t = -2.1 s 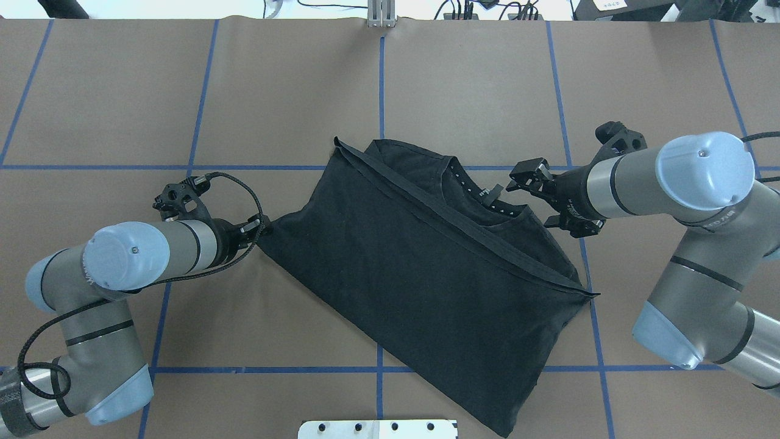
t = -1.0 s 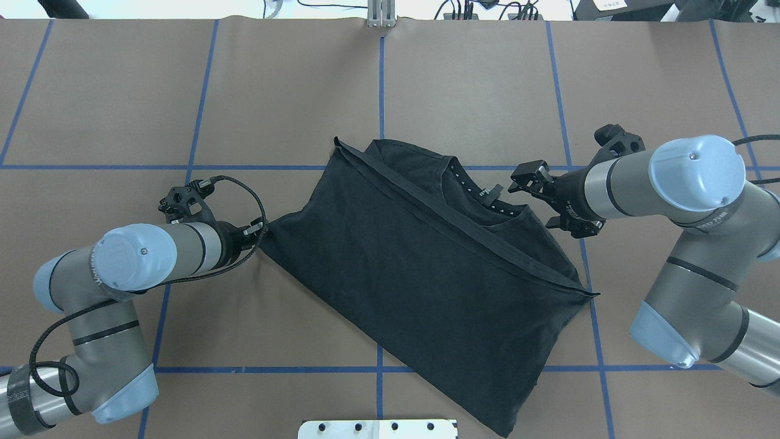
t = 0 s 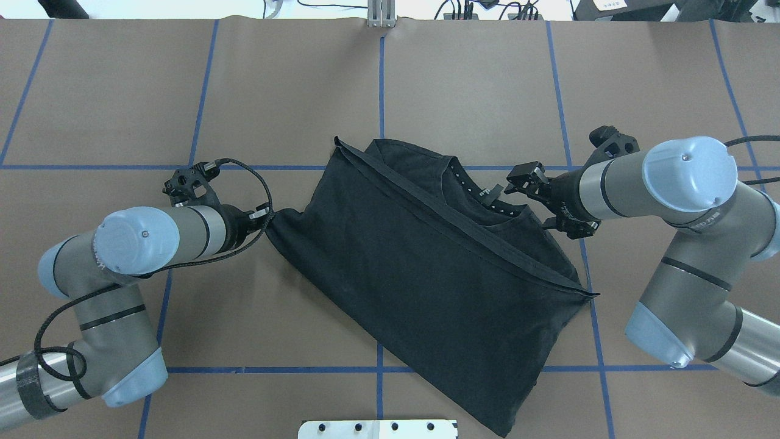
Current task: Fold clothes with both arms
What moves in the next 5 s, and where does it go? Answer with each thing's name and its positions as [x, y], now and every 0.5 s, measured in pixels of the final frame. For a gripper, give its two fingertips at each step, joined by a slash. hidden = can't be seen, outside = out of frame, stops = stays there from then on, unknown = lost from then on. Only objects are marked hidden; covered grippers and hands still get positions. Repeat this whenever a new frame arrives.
black T-shirt: [430, 271] [413, 245] [396, 219] [381, 196] [381, 196] [381, 196] [381, 196] [381, 196] [381, 196] [382, 196] [391, 205]
robot's left gripper: [267, 218]/[267, 218] [270, 131]/[271, 130] [302, 67]/[303, 66] [311, 56]/[313, 55] [276, 83]/[306, 71] [242, 108]/[274, 95] [236, 113]/[268, 100] [232, 115]/[264, 103] stops
robot's right gripper: [509, 191]/[543, 222] [503, 180]/[538, 213] [504, 176]/[538, 208] [485, 187]/[520, 216] [439, 230]/[478, 249] [427, 283]/[457, 276] [440, 296]/[456, 287] [442, 304]/[457, 295] [451, 299]/[451, 299] [463, 287]/[463, 287] [483, 309]/[483, 309]

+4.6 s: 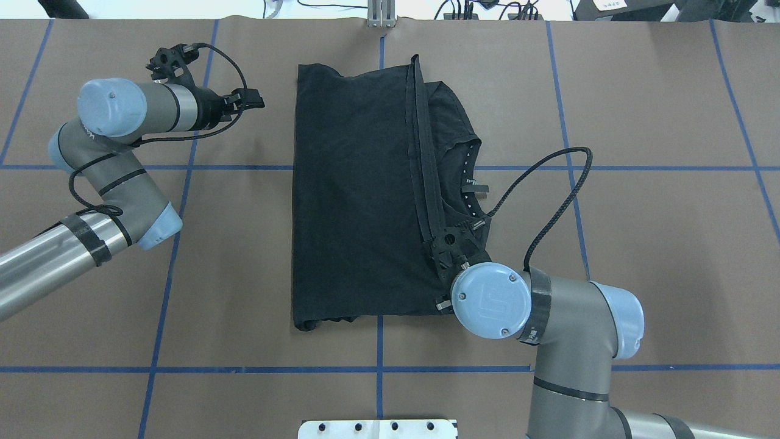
black T-shirt: [383, 196] [392, 207] [394, 209] [394, 209] [394, 209] [394, 209] [394, 209] [394, 209] [394, 209] [394, 210] [397, 221]
robot's left gripper: [231, 116]/[261, 104] [231, 115]/[262, 103] [230, 115]/[261, 103] [231, 115]/[262, 103] [232, 114]/[263, 102] [232, 114]/[263, 101] [233, 114]/[263, 101] [232, 114]/[263, 101] [232, 114]/[263, 101] [235, 114]/[265, 100] [247, 151]/[274, 127]
robot's right gripper: [467, 290]/[467, 290] [484, 311]/[484, 311] [472, 313]/[490, 309] [452, 295]/[482, 305] [459, 280]/[487, 294] [464, 279]/[490, 293] [462, 280]/[490, 295] [460, 282]/[485, 296] [467, 288]/[475, 293] [468, 290]/[470, 291] [471, 302]/[473, 303]

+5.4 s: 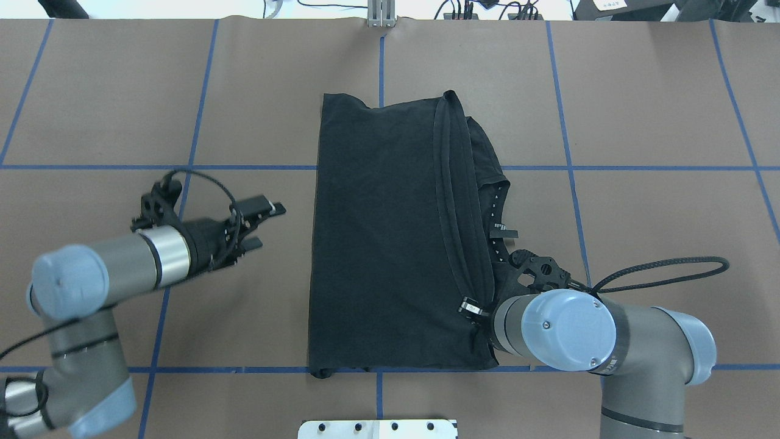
black T-shirt: [406, 239] [408, 244] [409, 245] [410, 245] [410, 246] [411, 246] [412, 230] [414, 205] [417, 188] [418, 177] [420, 166]
robot's left gripper: [262, 235]/[284, 205] [290, 314]/[313, 278] [311, 371]/[336, 334] [307, 382]/[332, 349] [321, 366]/[325, 361] [335, 360]/[336, 359] [329, 321]/[330, 320] [330, 252]/[331, 250] [324, 181]/[325, 180] [320, 144]/[321, 143] [322, 119]/[323, 117]
robot's right gripper: [481, 322]/[483, 323] [483, 332]/[485, 333] [482, 335]/[483, 336] [480, 337]/[482, 339] [480, 337]/[482, 339] [478, 335]/[480, 337] [485, 298]/[487, 300] [481, 238]/[483, 241] [483, 186]/[484, 188] [478, 151]/[479, 153] [478, 129]/[479, 130]

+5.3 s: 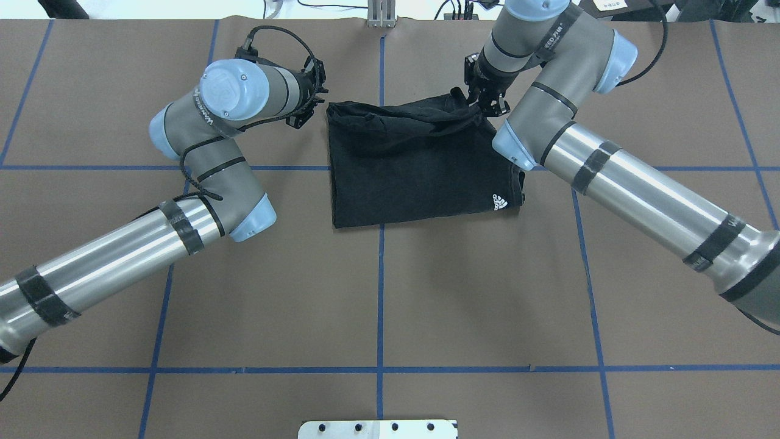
robot's left gripper: [320, 96]/[322, 91] [295, 84]/[310, 49] [268, 84]/[289, 43] [221, 75]/[245, 35] [214, 76]/[238, 38] [211, 79]/[235, 40] [207, 78]/[231, 40] [165, 84]/[197, 57] [27, 78]/[69, 77] outside outside
robot's right gripper: [473, 105]/[477, 112] [466, 54]/[485, 89] [427, 95]/[454, 132] [400, 141]/[422, 167] [393, 147]/[394, 148] [396, 82]/[396, 82] [463, 45]/[463, 45] [595, 44]/[595, 44] [752, 73]/[755, 73] outside outside

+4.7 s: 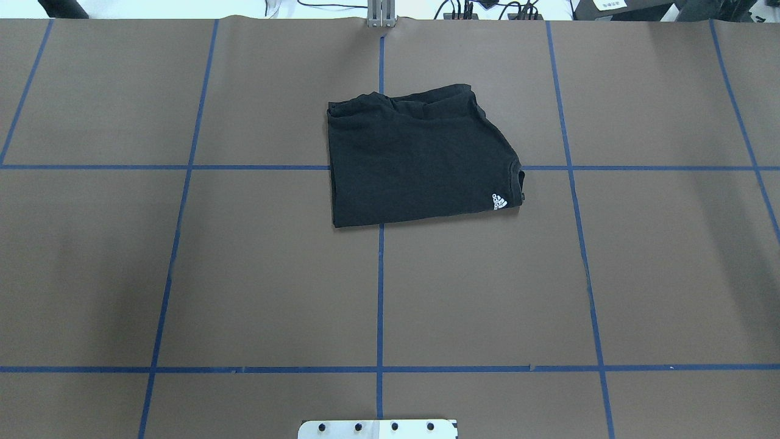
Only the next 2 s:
black T-shirt: [422, 157] [422, 157] [422, 157] [439, 135] [481, 84]
silver reacher tool: hidden hidden [507, 24] [493, 40] [508, 13]

